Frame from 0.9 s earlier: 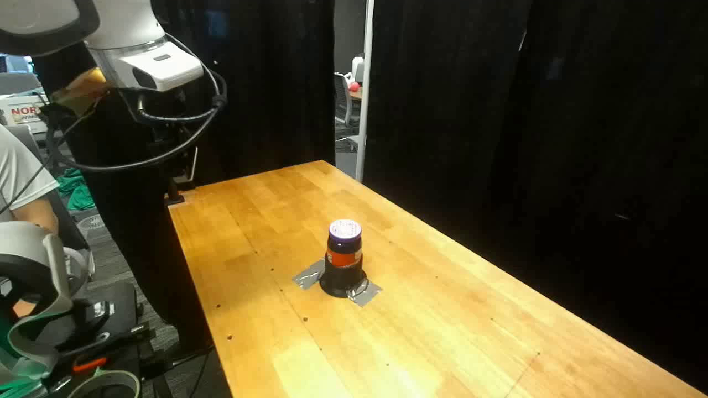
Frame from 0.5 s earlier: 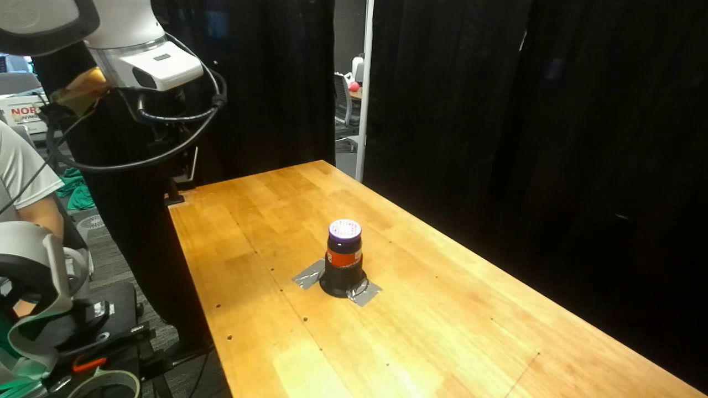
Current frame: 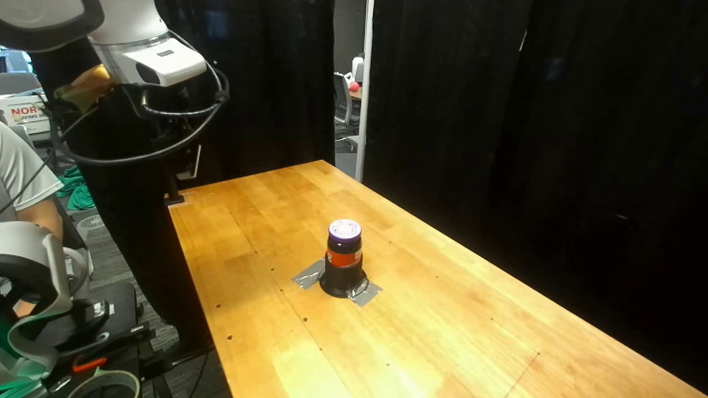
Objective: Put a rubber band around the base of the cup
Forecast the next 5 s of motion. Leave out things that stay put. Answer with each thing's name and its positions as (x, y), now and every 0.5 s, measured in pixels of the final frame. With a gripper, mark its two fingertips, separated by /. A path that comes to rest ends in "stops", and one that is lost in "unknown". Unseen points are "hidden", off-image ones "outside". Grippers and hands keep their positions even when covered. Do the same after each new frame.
thin rubber band: (188, 177) (248, 153) (312, 175) (340, 198) (356, 220) (359, 234) (351, 230) (341, 230) (334, 234) (326, 242) (322, 252)
gripper: (195, 183)/(199, 156) (250, 161)/(256, 142) (324, 178)/(324, 161) (341, 203)/(335, 188) (363, 233)/(352, 215) (365, 247)/(351, 227) (356, 248)/(341, 227) (346, 249)/(331, 228) (337, 249)/(323, 228) (328, 259)/(318, 237) (323, 262)/(321, 251)

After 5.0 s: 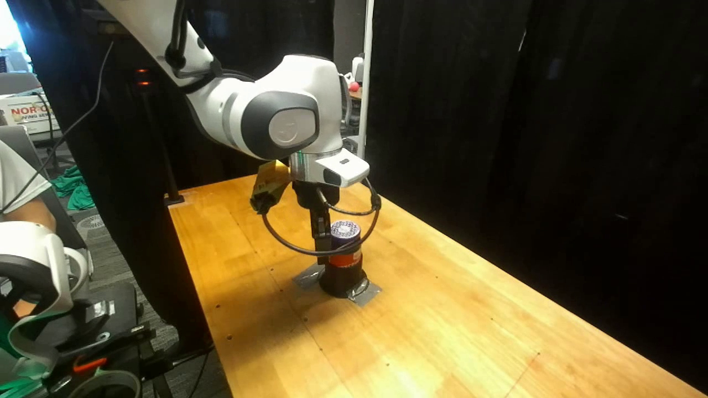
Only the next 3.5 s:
thin rubber band: (322, 252) (325, 247) (331, 237) (342, 237) stops
gripper: (323, 262)/(321, 251) (330, 257)/(330, 254) (336, 248)/(336, 244) (325, 228)/(325, 224) (324, 229)/(324, 225) (272, 280)/(276, 258) (247, 293)/(254, 260) (252, 241)/(256, 215)

